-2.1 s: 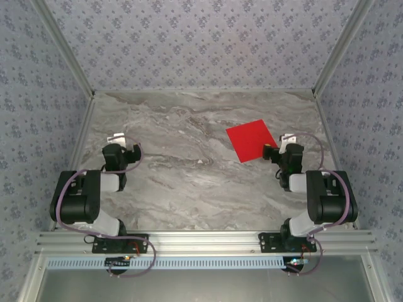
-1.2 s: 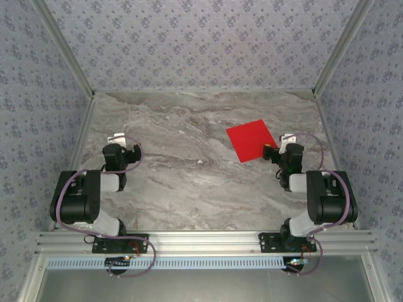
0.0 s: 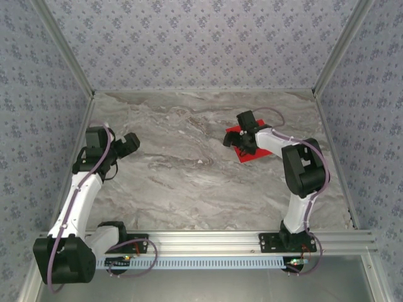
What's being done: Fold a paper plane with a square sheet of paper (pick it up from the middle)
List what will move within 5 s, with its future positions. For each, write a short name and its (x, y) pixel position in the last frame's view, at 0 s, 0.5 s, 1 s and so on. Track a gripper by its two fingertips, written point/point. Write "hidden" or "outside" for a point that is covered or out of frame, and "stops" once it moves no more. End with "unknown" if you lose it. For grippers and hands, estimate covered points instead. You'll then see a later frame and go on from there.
red paper sheet: (252, 140) (241, 150) (224, 165) (223, 167) (223, 167) (223, 167) (224, 166) (224, 166) (225, 166) (218, 167) (209, 166)
robot's left gripper: (115, 150)/(134, 139) (115, 154)/(134, 143) (115, 156)/(135, 145) (115, 157)/(135, 145) (115, 157)/(135, 146) (115, 158)/(134, 146) (115, 158)/(134, 146) (116, 158)/(135, 147) (116, 158)/(135, 147) (122, 159)/(141, 148) (154, 166)/(168, 156)
robot's right gripper: (227, 143)/(244, 149) (211, 158)/(228, 162) (199, 171)/(220, 171) (215, 173)/(234, 165) (213, 170)/(230, 164) (216, 170)/(230, 165) (219, 168)/(229, 164) (216, 167)/(233, 162) (214, 163)/(231, 159) (220, 163)/(226, 162) (202, 157)/(204, 158)

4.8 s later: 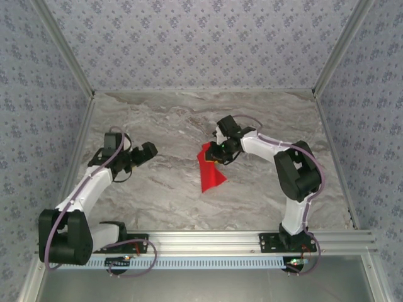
robot's left gripper: (139, 162)/(155, 151) (174, 168)/(188, 159) (191, 172)/(202, 163) (203, 174)/(208, 167) (203, 168)/(204, 165) (203, 166)/(203, 166) (210, 156)/(210, 156) (203, 164)/(203, 164) (204, 161)/(204, 161) (197, 162)/(204, 161) (184, 158)/(195, 155)
robot's right gripper: (206, 160)/(209, 161) (208, 156)/(210, 158) (215, 160)/(219, 162) (212, 157)/(216, 160) (209, 157)/(212, 160) (216, 155)/(226, 161) (226, 158)/(239, 165) (216, 160)/(226, 165) (215, 163)/(222, 166) stops

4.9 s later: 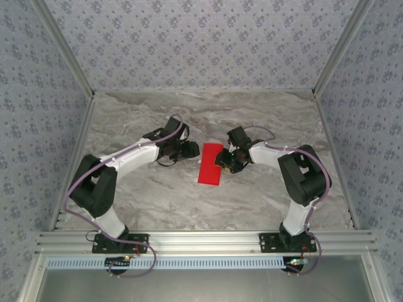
robot's left gripper: (186, 156)/(196, 153) (182, 159)/(193, 156) (183, 159)/(193, 156) (198, 162)/(202, 160) (203, 162)/(206, 161) (206, 165)/(208, 165) (206, 168)/(206, 168) stops
robot's right gripper: (217, 164)/(224, 167) (217, 165)/(224, 168) (217, 166)/(224, 168) (217, 167)/(225, 170) (217, 167)/(225, 170) (217, 167)/(225, 170) (217, 167)/(225, 170) (224, 157)/(227, 159) (213, 163)/(214, 163) (210, 167)/(211, 167) (228, 170)/(228, 170)

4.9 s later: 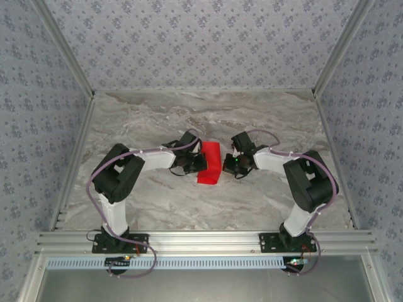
robot's right gripper: (225, 170)/(225, 170) (214, 162)/(215, 162) (220, 163)/(220, 163) (213, 159)/(214, 159) (224, 152)/(225, 152) (212, 154)/(212, 154) (228, 144)/(229, 145) (217, 162)/(217, 162) (214, 172)/(214, 172) (220, 176)/(220, 177) (211, 181)/(211, 181)

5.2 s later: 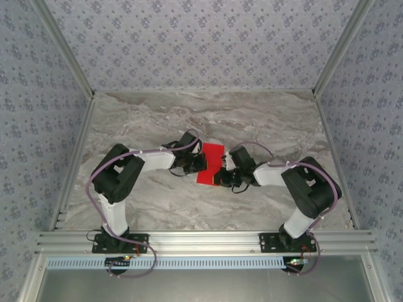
red paper sheet: (210, 164) (211, 164) (207, 167) (204, 170) stops
robot's left gripper: (203, 170)/(204, 170) (204, 170)/(204, 170) (204, 170)/(204, 170) (193, 167)/(195, 166) (184, 163)/(188, 162) (199, 176)/(200, 176) (203, 182)/(203, 182) (202, 185)/(202, 185) (201, 186)/(201, 186) (200, 186)/(201, 185) (193, 183)/(193, 183)
robot's right gripper: (214, 183)/(214, 183) (218, 174)/(218, 174) (215, 173)/(215, 173) (197, 183)/(197, 183) (209, 170)/(210, 170) (212, 178)/(212, 179) (211, 178)/(211, 178) (210, 178)/(210, 178) (212, 177)/(212, 177) (229, 163)/(230, 163) (214, 168)/(214, 168)

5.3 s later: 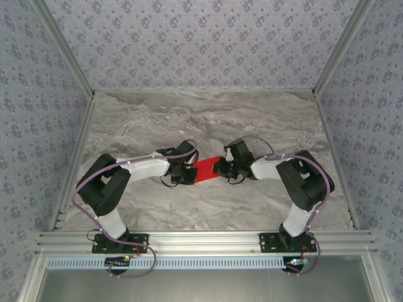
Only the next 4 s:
red paper sheet: (204, 170) (204, 170) (203, 169) (203, 169) (203, 169) (203, 168) (205, 169) (209, 171) (213, 173)
robot's left gripper: (191, 182)/(191, 182) (191, 182)/(191, 182) (194, 177)/(195, 177) (198, 178)/(199, 178) (191, 179)/(191, 178) (176, 183)/(176, 183) (151, 171)/(159, 163) (138, 178)/(153, 167) (142, 178)/(157, 168)
robot's right gripper: (213, 170)/(214, 171) (216, 167)/(216, 167) (208, 172)/(209, 172) (208, 172)/(208, 172) (208, 172)/(208, 172) (210, 171)/(210, 172) (194, 164)/(195, 164) (184, 170)/(186, 170) (202, 187)/(206, 184)

